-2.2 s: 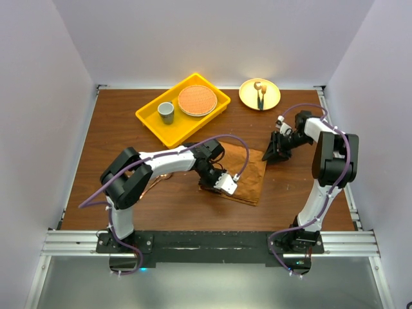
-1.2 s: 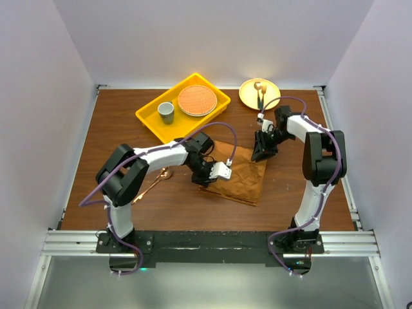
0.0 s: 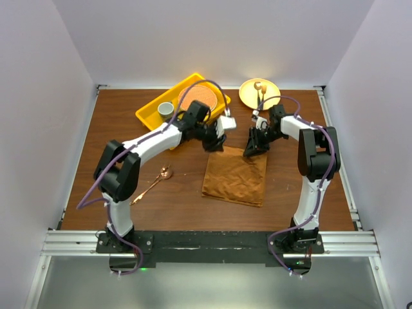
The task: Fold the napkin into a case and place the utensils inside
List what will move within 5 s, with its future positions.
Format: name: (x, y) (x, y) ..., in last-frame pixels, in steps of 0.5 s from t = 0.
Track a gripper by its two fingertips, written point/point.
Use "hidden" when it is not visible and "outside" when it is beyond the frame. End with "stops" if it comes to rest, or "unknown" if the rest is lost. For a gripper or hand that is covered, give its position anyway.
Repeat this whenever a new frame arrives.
robot's left gripper: (223, 146)/(224, 151) (220, 164)/(220, 169) (234, 189)/(232, 194) (236, 196)/(234, 201) (235, 196)/(234, 200) (235, 196)/(234, 200) (234, 191)/(233, 195) (235, 191)/(234, 196) (234, 193)/(233, 197) (233, 195)/(233, 196) (235, 193)/(235, 193)
robot's right gripper: (244, 156)/(247, 156) (247, 152)/(250, 152) (249, 168)/(253, 168) stops

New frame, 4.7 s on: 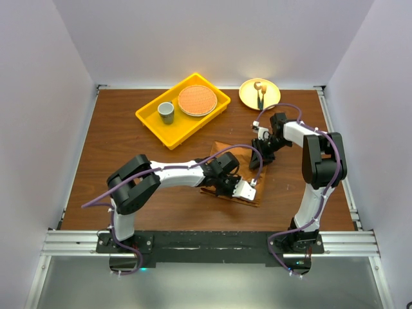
robot's left gripper: (233, 195)/(233, 195) (234, 192)/(234, 192) (235, 195)/(235, 195) (234, 198)/(234, 198) (236, 191)/(236, 191) (235, 191)/(235, 191) (238, 189)/(238, 189) (244, 182)/(244, 182) (240, 195)/(240, 195) (246, 187)/(246, 187) (246, 188)/(246, 188)
robot's right gripper: (250, 168)/(253, 168) (246, 162)/(253, 163) (246, 156)/(252, 156) (247, 159)/(252, 160) (248, 149)/(253, 150) (248, 150)/(253, 151) (248, 150)/(253, 151) (248, 149)/(253, 150) (248, 150)/(253, 151) (255, 148)/(262, 151) (265, 164)/(280, 173)

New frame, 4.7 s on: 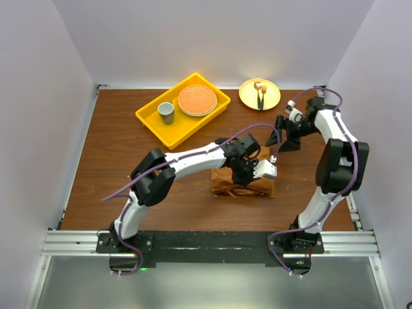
robot's left gripper: (246, 187)/(246, 187) (246, 188)/(246, 188) (246, 188)/(246, 188) (246, 189)/(246, 189) (247, 188)/(247, 188) (250, 187)/(250, 187) (246, 192)/(246, 192) (245, 194)/(245, 194) (253, 183)/(253, 183) (254, 183)/(254, 183) (251, 190)/(251, 190)
robot's right gripper: (266, 146)/(277, 151) (264, 170)/(279, 179) (261, 172)/(274, 183) (259, 173)/(272, 185) stops

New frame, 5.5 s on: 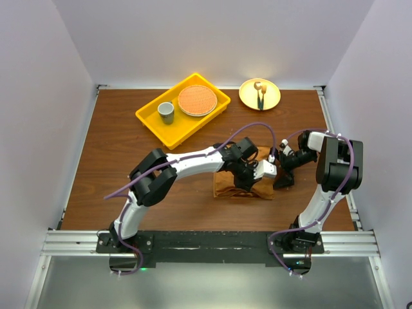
robot's left gripper: (250, 191)/(250, 191) (247, 191)/(246, 197) (231, 176)/(231, 178) (225, 188)/(225, 188) (224, 187)/(224, 189) (219, 183)/(218, 190) (225, 114)/(237, 135) (227, 135)/(241, 137) (224, 147)/(236, 143) (224, 145)/(237, 144) (221, 148)/(225, 157)
robot's right gripper: (259, 175)/(272, 187) (260, 175)/(272, 187) (264, 170)/(275, 180) (264, 164)/(269, 166) (260, 180)/(263, 182) (261, 180)/(264, 181) (255, 116)/(267, 114) (238, 133)/(246, 143) (242, 140)/(249, 151) (246, 139)/(253, 150) (258, 127)/(269, 126)

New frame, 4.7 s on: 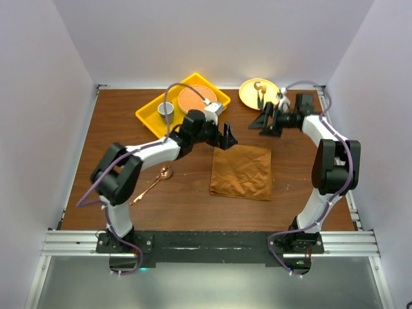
brown cloth napkin: (241, 173) (241, 173) (241, 173) (242, 176) (242, 178) (240, 181) (238, 183) (231, 187) (222, 190) (221, 186) (220, 180)
robot's left gripper: (222, 136)/(237, 142) (222, 170)/(223, 172) (216, 177)/(217, 178) (202, 166)/(202, 167) (211, 158)/(214, 168) (197, 177)/(204, 182) (198, 178)/(205, 180) (202, 155)/(205, 159) (204, 175)/(205, 180) (199, 174)/(200, 177) (197, 171)/(198, 177)
robot's right gripper: (249, 128)/(259, 134) (259, 139)/(264, 139) (259, 153)/(263, 152) (263, 160)/(270, 157) (269, 157)/(280, 152) (272, 162)/(275, 160) (274, 175)/(274, 175) (267, 177)/(267, 177) (257, 184)/(257, 184) (255, 182)/(255, 182) (253, 176)/(258, 179)

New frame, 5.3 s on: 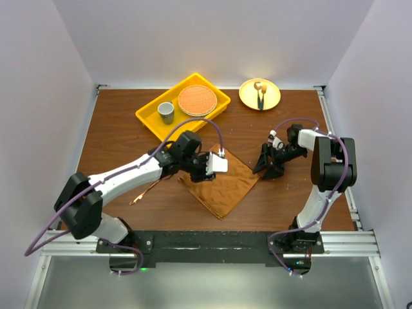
robot's left gripper: (213, 171)/(212, 180) (222, 204)/(220, 208) (223, 209)/(221, 214) (223, 211)/(221, 215) (223, 212)/(223, 212) (224, 209)/(224, 209) (223, 184)/(223, 184) (221, 162)/(221, 162) (217, 155)/(217, 155) (220, 152)/(220, 152) (219, 151)/(219, 151)
robot's right gripper: (253, 172)/(262, 178) (260, 169)/(266, 171) (256, 169)/(258, 170) (251, 174)/(253, 175) (251, 176)/(252, 177) (250, 176)/(253, 177) (247, 161)/(255, 164) (247, 158)/(255, 161) (248, 158)/(254, 160) (250, 163)/(253, 164) (250, 166)/(253, 167)

